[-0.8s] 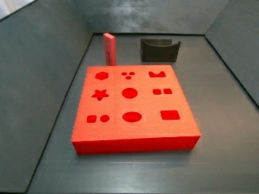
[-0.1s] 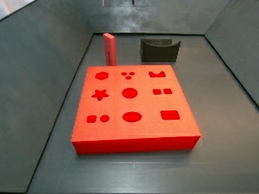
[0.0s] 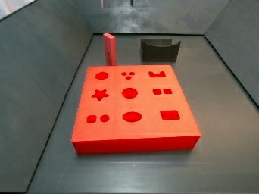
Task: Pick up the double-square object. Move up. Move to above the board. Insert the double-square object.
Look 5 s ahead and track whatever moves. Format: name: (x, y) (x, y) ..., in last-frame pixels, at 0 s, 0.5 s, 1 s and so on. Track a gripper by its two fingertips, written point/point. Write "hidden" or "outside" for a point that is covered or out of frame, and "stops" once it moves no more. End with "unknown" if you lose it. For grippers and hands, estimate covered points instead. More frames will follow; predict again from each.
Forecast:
red double-square peg: (110, 51) (110, 51) (110, 51) (107, 51) (106, 51) (105, 52) (105, 40) (106, 25) (109, 5) (113, 1) hidden
gripper: (132, 7)/(105, 9) (123, 25)/(98, 30) (122, 42)/(100, 50) (115, 49)/(103, 54) (113, 49)/(104, 53) (112, 50)/(103, 54) (112, 41)/(102, 45) (114, 23)/(104, 27) outside/(106, 1) outside outside

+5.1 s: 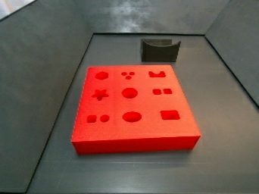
red double-square peg: hidden hidden (137, 1) (152, 6) (163, 26) (161, 40) (161, 53) (167, 63) (172, 72) (166, 72) (165, 79)
gripper: outside outside outside outside (176, 24)/(156, 20) (170, 45)/(154, 39) (164, 59)/(154, 51) (167, 66)/(162, 58) (174, 77)/(169, 69) (168, 77)/(163, 68) (167, 84)/(162, 75)

